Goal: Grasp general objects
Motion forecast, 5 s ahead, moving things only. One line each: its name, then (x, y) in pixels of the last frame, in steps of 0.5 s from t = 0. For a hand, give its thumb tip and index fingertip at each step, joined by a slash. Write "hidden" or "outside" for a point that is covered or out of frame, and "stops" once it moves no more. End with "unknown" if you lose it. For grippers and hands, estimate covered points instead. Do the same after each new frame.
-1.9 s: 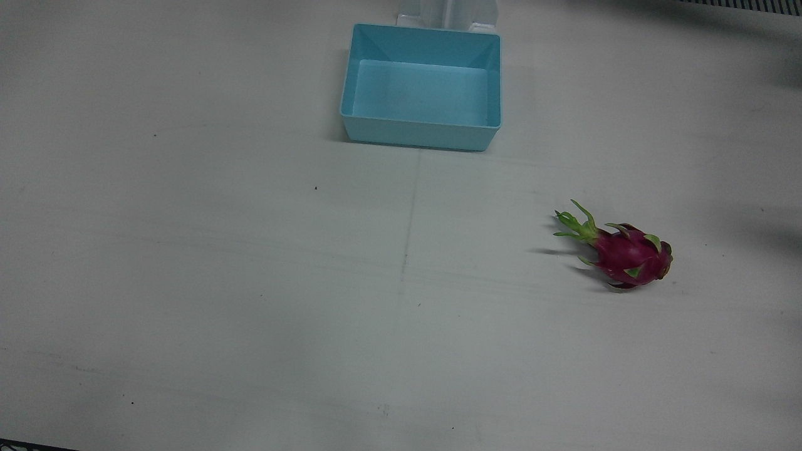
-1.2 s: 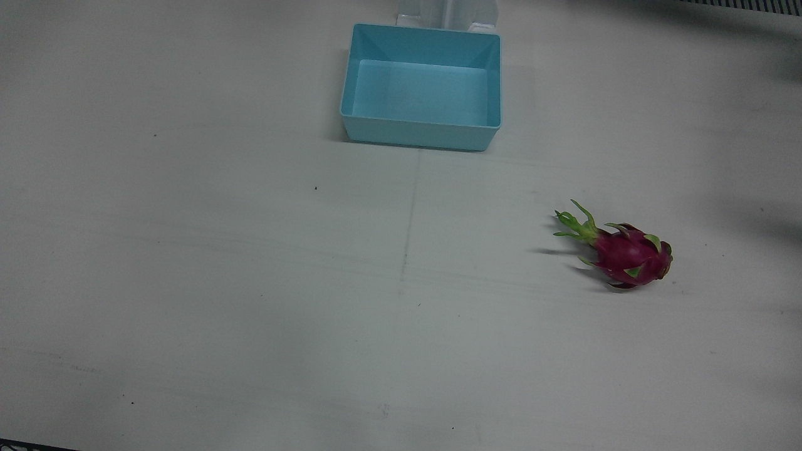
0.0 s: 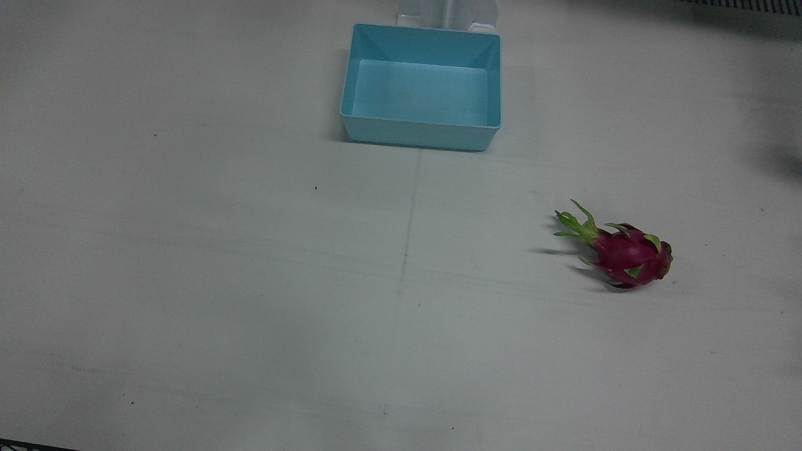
white robot hand: outside outside outside outside outside (800, 177)/(782, 227) (800, 167)/(789, 213) (801, 156)/(796, 198) (801, 152)/(799, 192) (800, 155)/(798, 196) (798, 158)/(796, 200)

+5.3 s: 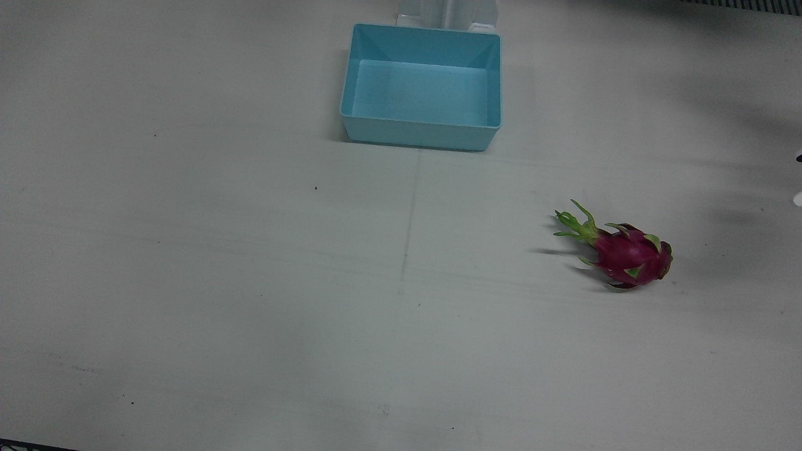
white robot hand: (797, 159)/(796, 202) (747, 160)/(732, 202) (697, 160)/(667, 202) (646, 160)/(603, 202) (634, 178)/(592, 223) (623, 196)/(583, 245) (614, 210)/(574, 262) (611, 217)/(567, 267) (611, 223)/(565, 273) stops

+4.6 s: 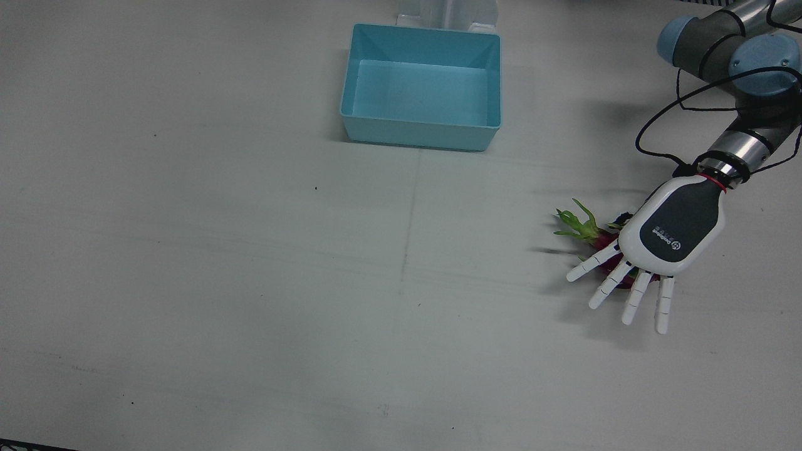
pink dragon fruit: (624, 251) (624, 251) (624, 251) (625, 250) (627, 246) (630, 242) (634, 235) (638, 229) (626, 212) (608, 191) (590, 169)
white robot hand: (613, 225)/(569, 278) (610, 225)/(571, 276) (609, 227)/(574, 280) (609, 228)/(577, 283) (609, 226)/(580, 280) (609, 225)/(583, 275) (610, 219)/(593, 265) (610, 212)/(602, 254) (598, 197)/(592, 236) (580, 177)/(573, 215) (562, 157)/(555, 194)

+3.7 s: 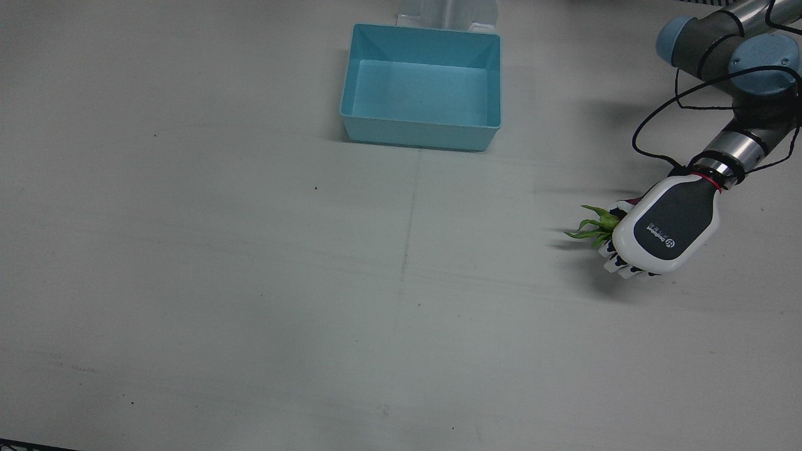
pink dragon fruit: (639, 227) (621, 205) (603, 184) (584, 163) (566, 142) (548, 120) (530, 99) (511, 78) (493, 57) (475, 35) (455, 41)
white robot hand: (610, 210)/(605, 251) (592, 191)/(586, 230) (574, 171)/(568, 209) (556, 151)/(549, 188) (538, 132)/(530, 167) (520, 112)/(511, 146) (502, 92)/(492, 125) (484, 73)/(474, 104) (466, 53)/(455, 83) (448, 33)/(436, 63) (442, 22)/(419, 77)

